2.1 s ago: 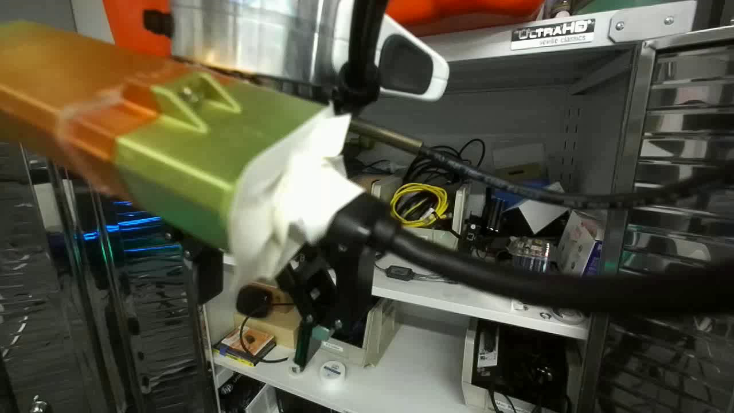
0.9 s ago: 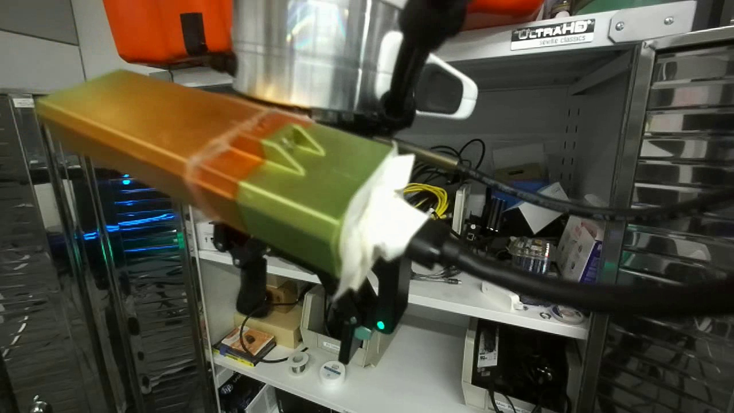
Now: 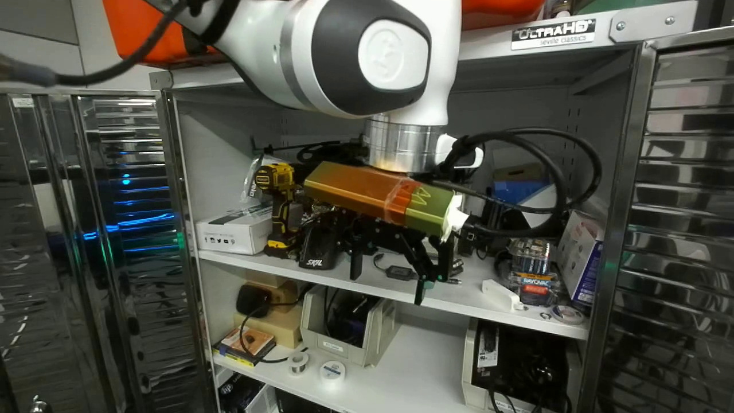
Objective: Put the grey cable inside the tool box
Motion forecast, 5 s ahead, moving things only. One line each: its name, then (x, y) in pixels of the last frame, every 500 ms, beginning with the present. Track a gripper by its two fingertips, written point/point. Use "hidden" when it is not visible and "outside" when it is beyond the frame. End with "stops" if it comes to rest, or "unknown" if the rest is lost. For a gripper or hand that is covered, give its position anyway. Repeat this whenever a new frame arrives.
gripper: (419, 302)/(360, 280) (437, 279)/(389, 263) (432, 269)/(387, 255) (433, 274)/(388, 259) (428, 272)/(390, 258) (415, 265)/(384, 253) (423, 257)/(392, 247) (419, 261)/(390, 252) (414, 271)/(388, 258) (408, 275)/(388, 260) (419, 286)/(400, 269)

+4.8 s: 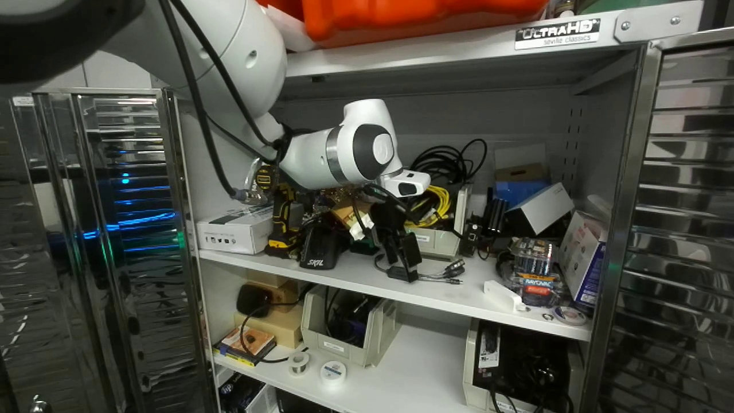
grey cable with inline adapter: (414, 272) (414, 272) (410, 273) (407, 274) (397, 276) (382, 272) (369, 256) (357, 241) hidden hidden hidden
gripper: (414, 280)/(395, 263) (421, 290)/(403, 272) (417, 284)/(408, 275) (416, 283)/(409, 276) (410, 284)/(402, 277) (395, 287)/(385, 280) (406, 266)/(394, 262) (406, 218)/(393, 217) (420, 169)/(406, 169) (434, 180)/(421, 181) (434, 183)/(422, 184)

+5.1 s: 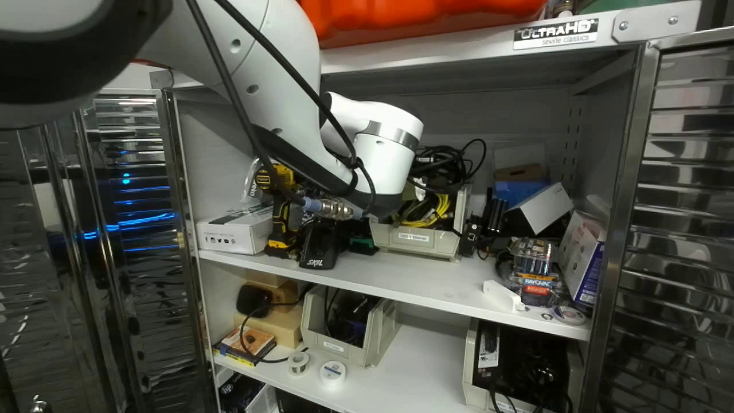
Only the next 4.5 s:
gripper: (433, 175)/(421, 177) (437, 156)/(425, 158) (429, 188)/(417, 190) (438, 186)/(408, 191) (436, 181)/(403, 186) (420, 180)/(386, 185) (405, 200)/(369, 202) (345, 272)/(310, 262) (330, 288)/(292, 269) (336, 283)/(292, 260)

